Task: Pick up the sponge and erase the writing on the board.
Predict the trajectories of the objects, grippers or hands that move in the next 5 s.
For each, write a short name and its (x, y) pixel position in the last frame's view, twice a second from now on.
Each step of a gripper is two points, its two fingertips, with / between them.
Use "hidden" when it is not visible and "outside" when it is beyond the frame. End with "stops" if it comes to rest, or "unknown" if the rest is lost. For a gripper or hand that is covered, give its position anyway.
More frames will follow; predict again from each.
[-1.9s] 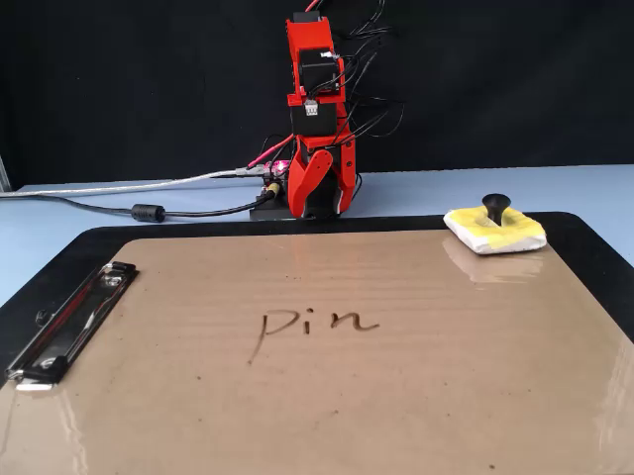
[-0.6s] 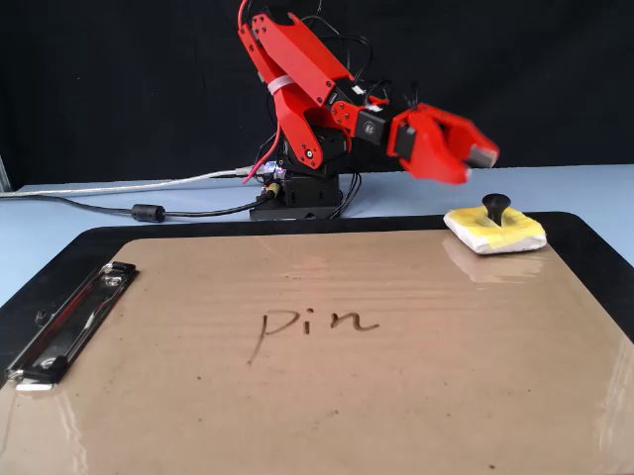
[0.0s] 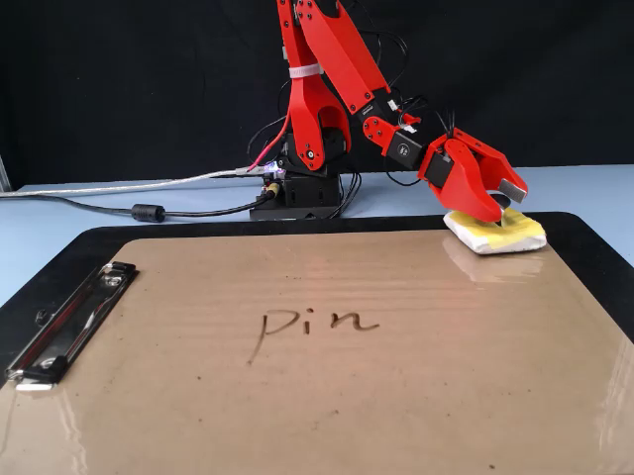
yellow and white sponge with black knob: (494, 228) (495, 230) (495, 229) (496, 229) (441, 245) (346, 272) (311, 291) (290, 307) (276, 326) (264, 307) (265, 301)
red robot gripper: (498, 219)/(523, 198) (506, 235)/(527, 214) (500, 229)/(514, 213) (500, 228)/(510, 214) (439, 241)/(456, 233) (335, 263)/(365, 263) (293, 280)/(330, 283) (271, 298)/(305, 302) (251, 318)/(285, 322) (239, 301)/(268, 305) (241, 295)/(267, 300)

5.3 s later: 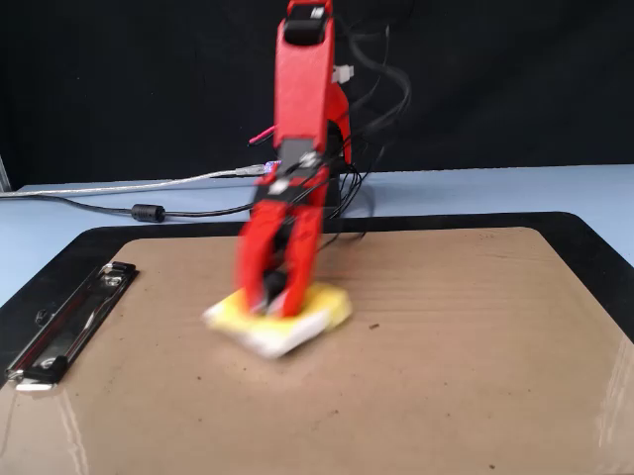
yellow and white sponge with black knob: (277, 317) (331, 287) (366, 315) (349, 306) (317, 286) (308, 268) (389, 258) (471, 248) (507, 242) (513, 240) (513, 240)
red robot gripper: (255, 311)/(280, 315) (316, 289)/(339, 289) (358, 315)/(383, 314) (338, 307)/(362, 306) (300, 288)/(324, 289) (290, 271)/(312, 272) (388, 260)/(407, 255) (485, 250)/(501, 239) (513, 232)/(534, 214) (494, 211)/(526, 183) (421, 224)/(457, 206)

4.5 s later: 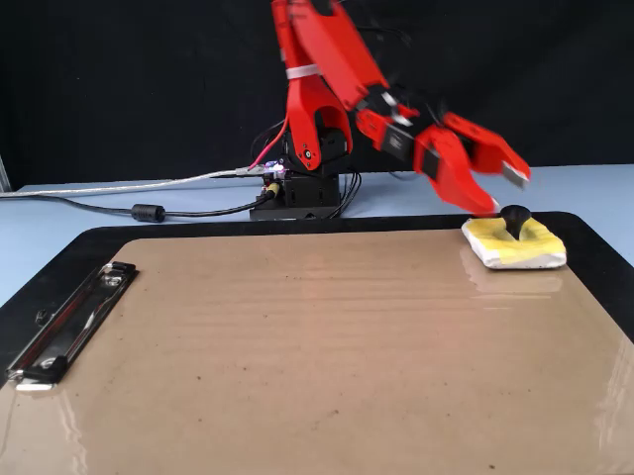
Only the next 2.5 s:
red robot gripper: (494, 211)/(526, 183) (421, 224)/(457, 206) (348, 237)/(389, 229) (289, 247)/(334, 247) (286, 238)/(332, 239) (285, 200)/(328, 205)

